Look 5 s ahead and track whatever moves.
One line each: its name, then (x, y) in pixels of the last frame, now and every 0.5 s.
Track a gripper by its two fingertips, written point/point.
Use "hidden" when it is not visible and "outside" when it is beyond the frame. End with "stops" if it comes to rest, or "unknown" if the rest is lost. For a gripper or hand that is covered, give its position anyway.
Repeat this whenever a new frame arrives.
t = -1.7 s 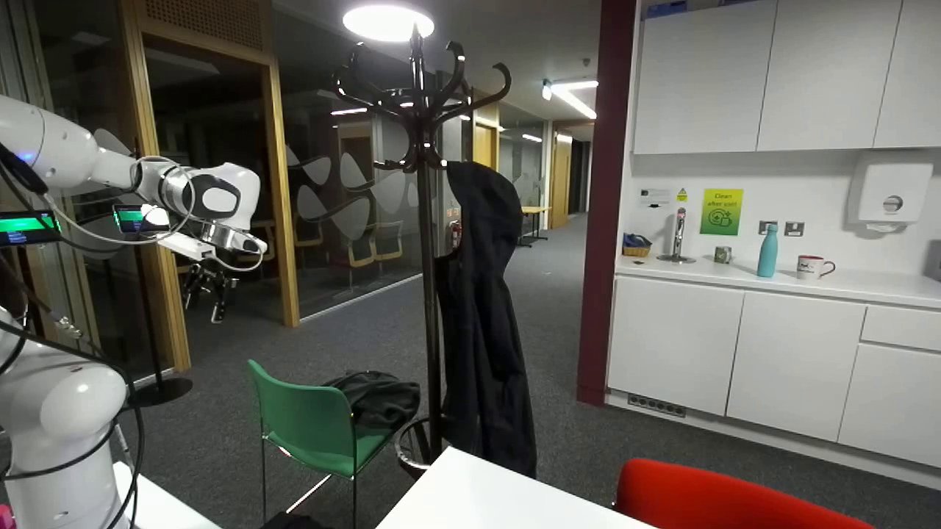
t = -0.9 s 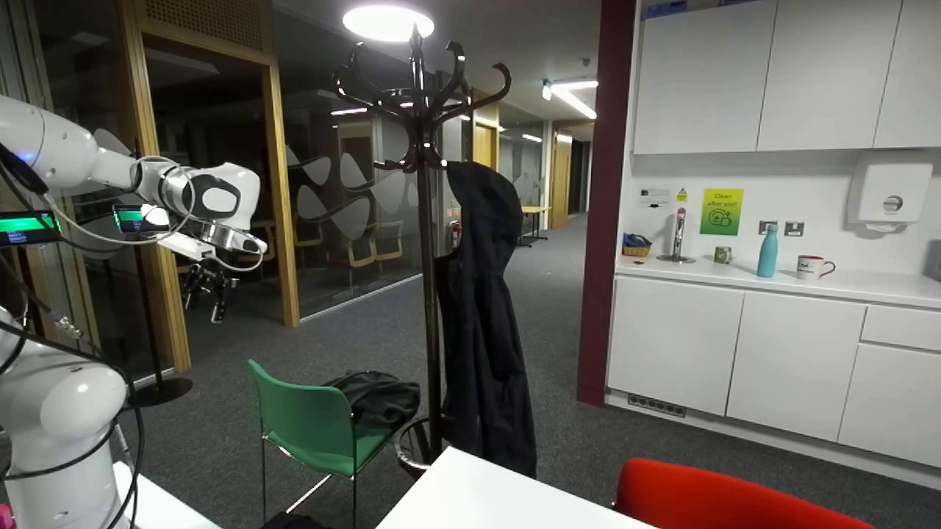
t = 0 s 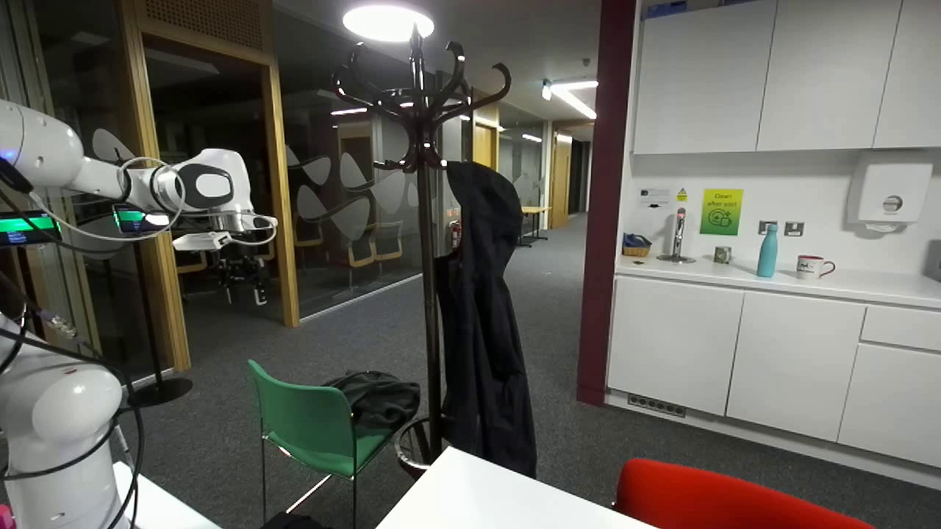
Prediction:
gripper: (262, 304)/(237, 303) (290, 271)/(269, 272) (301, 245)/(281, 246) (302, 246)/(282, 247) (316, 203)/(299, 210) (335, 142)/(322, 150) (345, 136)/(333, 144) (350, 124)/(338, 133) (371, 122)/(358, 130) (374, 111)/(360, 120) (376, 93)/(362, 105)

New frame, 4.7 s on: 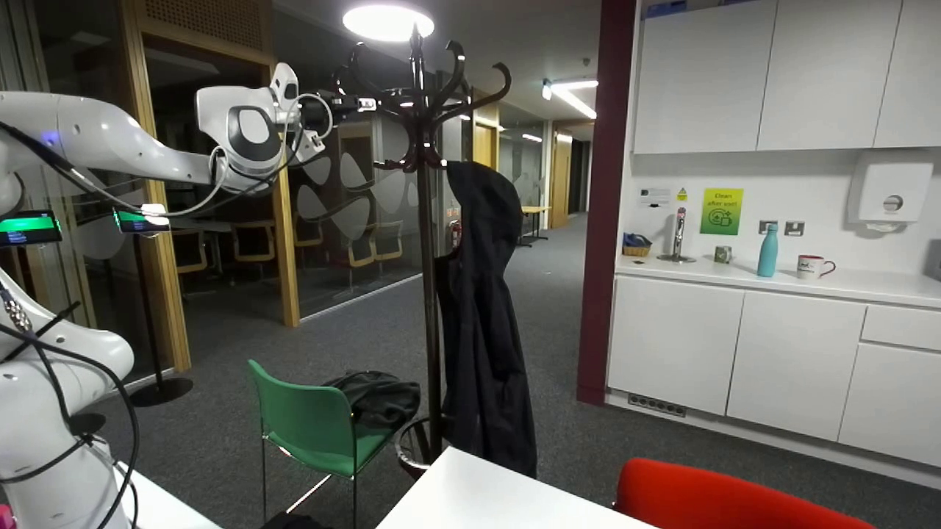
black hooded coat: (485, 335) (485, 335) (485, 335) (485, 335) (485, 335) (485, 336) (485, 337) (481, 339) (475, 342) (471, 344) (468, 346)
gripper: (373, 104)/(360, 114) (377, 91)/(364, 103) (374, 84)/(360, 97) (372, 81)/(357, 91) (368, 85)/(353, 93) (363, 89)/(347, 97) (357, 91)/(341, 100) (349, 96)/(332, 104) (344, 98)/(328, 106) stops

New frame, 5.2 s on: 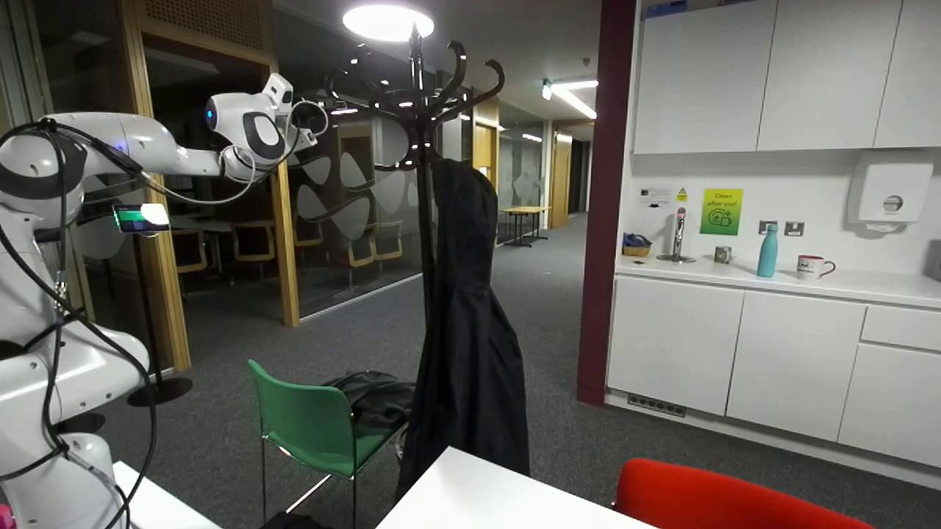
gripper: (344, 105)/(327, 113) (346, 113)/(329, 120) (330, 98)/(314, 106) (310, 85)/(299, 95) (304, 75)/(297, 85) (315, 66)/(311, 78) (312, 63)/(309, 75) (318, 61)/(315, 73) (331, 67)/(324, 76) (338, 71)/(324, 79) (346, 75)/(330, 83)

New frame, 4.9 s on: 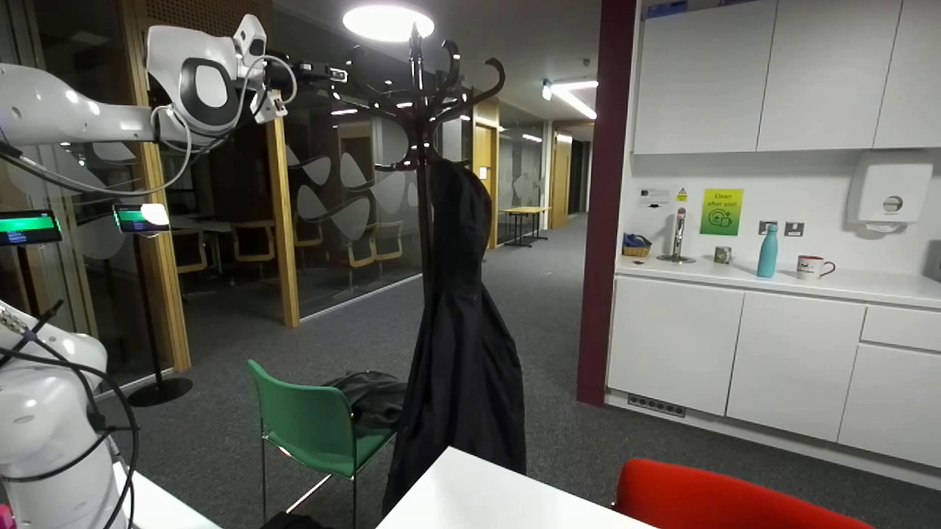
black hooded coat: (459, 350) (459, 350) (459, 350) (459, 350) (458, 350) (454, 351) (447, 354) (431, 357) (412, 359) stops
gripper: (345, 75)/(329, 83) (351, 72)/(333, 81) (360, 72)/(343, 82) (363, 75)/(345, 84) (363, 78)/(344, 87) (356, 86)/(337, 95) (348, 91)/(328, 101) (341, 97)/(322, 106) (341, 105)/(322, 115) (340, 108)/(321, 119) (332, 94)/(316, 105)

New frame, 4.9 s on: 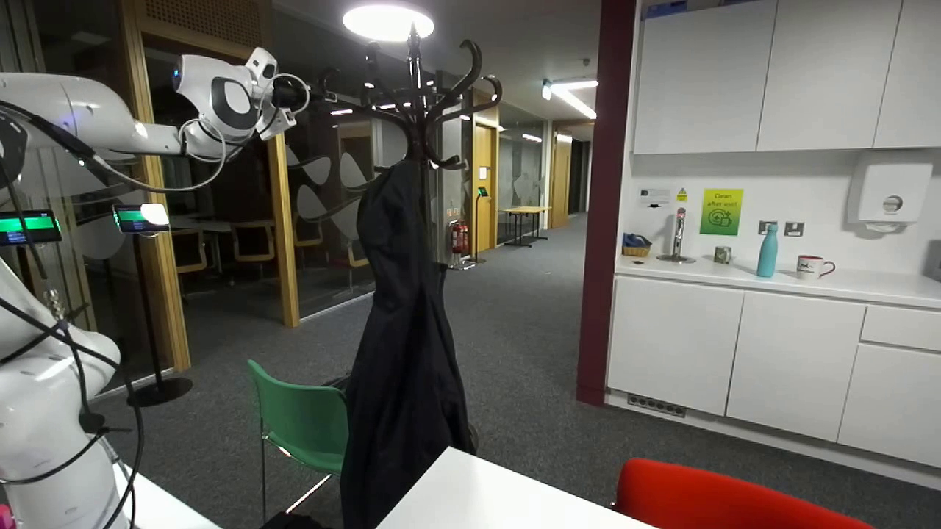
gripper: (335, 97)/(318, 108) (314, 94)/(304, 106) (302, 113)/(296, 124) (298, 128)/(292, 135) (307, 139)/(301, 143) (315, 146)/(311, 152) (311, 153)/(307, 158) (311, 179)/(307, 184) (309, 205)/(305, 210) (311, 199)/(306, 203) (319, 196)/(315, 199)

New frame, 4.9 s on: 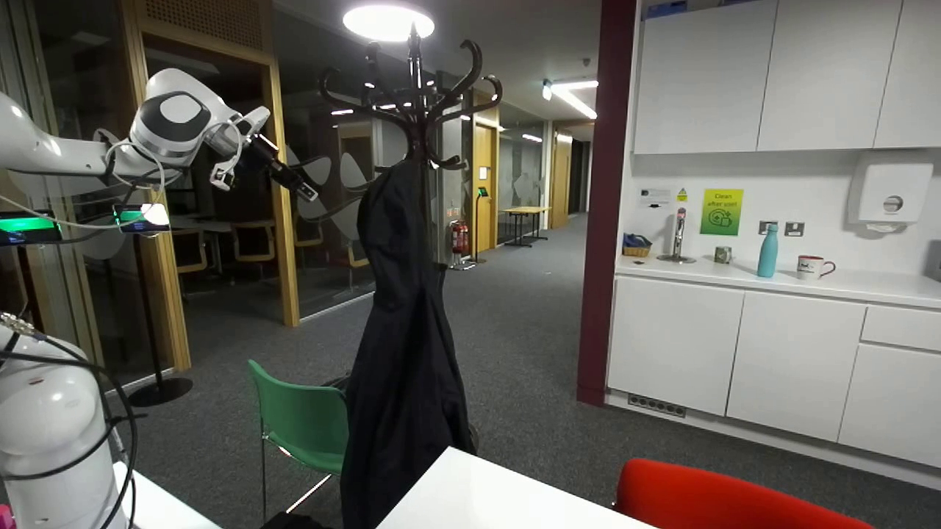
black hooded coat: (404, 359) (404, 359) (404, 359) (404, 359) (404, 359) (404, 359) (404, 359) (404, 359) (404, 359) (402, 357) (385, 353)
gripper: (317, 197)/(313, 199) (332, 192)/(329, 195) (342, 187)/(337, 190) (354, 195)/(349, 198) (365, 204)/(358, 207) (370, 206)/(362, 210) (367, 202)/(357, 206) (371, 207)/(360, 209) (374, 213)/(367, 214) (372, 209)/(372, 209) (363, 187)/(363, 187)

